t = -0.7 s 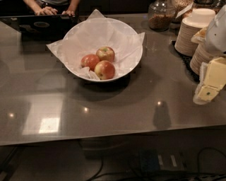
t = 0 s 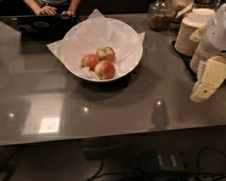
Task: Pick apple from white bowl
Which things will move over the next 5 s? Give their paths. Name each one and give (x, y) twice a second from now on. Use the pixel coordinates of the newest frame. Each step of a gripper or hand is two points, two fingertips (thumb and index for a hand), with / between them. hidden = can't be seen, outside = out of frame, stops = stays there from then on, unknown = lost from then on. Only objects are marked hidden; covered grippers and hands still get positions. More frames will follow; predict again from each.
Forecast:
robot gripper: (195, 99)/(191, 38) (176, 83)/(174, 29) (167, 77)/(165, 25) (163, 76)/(161, 25) (147, 73)/(145, 23) (132, 64)/(130, 28) (121, 64)/(118, 34) (113, 69)/(109, 40) (109, 72)/(104, 46) (107, 73)/(103, 52) (107, 74)/(103, 53)
human hand on the left: (57, 10)/(56, 14) (53, 7)/(53, 13) (43, 9)/(43, 14) (31, 14)/(28, 17) (27, 16)/(23, 18) stops
human hand on the right: (63, 14)/(70, 16) (63, 14)/(70, 16) (68, 14)/(74, 17) (75, 15)/(80, 19) (78, 15)/(82, 19) (77, 15)/(81, 19) stops

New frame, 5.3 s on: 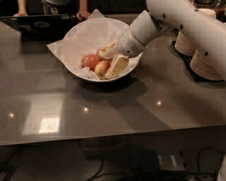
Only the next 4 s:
red and yellow apple: (105, 70) (105, 70) (104, 70) (104, 70) (104, 70) (106, 67) (108, 63) (111, 59) (117, 53)
robot gripper: (107, 76)/(104, 57) (105, 78)/(103, 59) (103, 79)/(101, 62) (103, 79)/(101, 62) (103, 79)/(101, 62) (106, 76)/(102, 59) (108, 72)/(103, 56) (112, 68)/(105, 51) (118, 63)/(111, 42)
human hand on the left: (27, 16)/(23, 18) (51, 8)/(50, 12) (59, 10)/(58, 14) (59, 9)/(58, 13) (59, 8)/(59, 13) (58, 8)/(58, 13) (58, 8)/(58, 13) (58, 8)/(58, 13) (60, 9)/(60, 13)

